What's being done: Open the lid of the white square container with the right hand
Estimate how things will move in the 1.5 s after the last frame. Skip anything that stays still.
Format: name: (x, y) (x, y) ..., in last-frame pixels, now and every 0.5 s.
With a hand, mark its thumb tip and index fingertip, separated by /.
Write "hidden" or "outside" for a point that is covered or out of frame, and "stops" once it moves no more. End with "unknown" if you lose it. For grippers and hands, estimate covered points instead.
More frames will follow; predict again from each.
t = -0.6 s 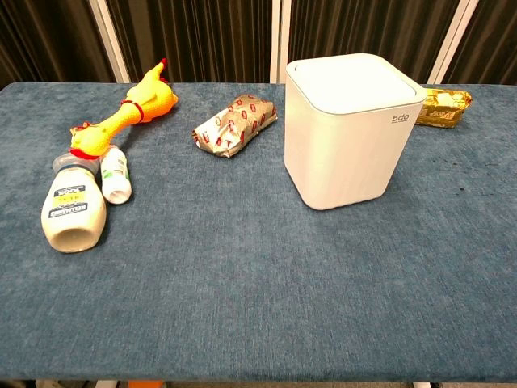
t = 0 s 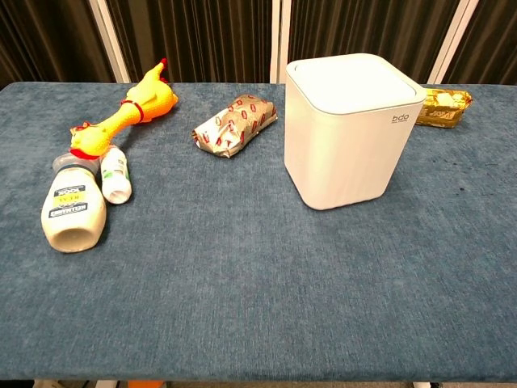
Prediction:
white square lidded container: (349, 127) (349, 127) (341, 127) (346, 114)
right five-fingered robot hand: outside (435, 121)/(386, 63) (390, 139)/(353, 97) outside

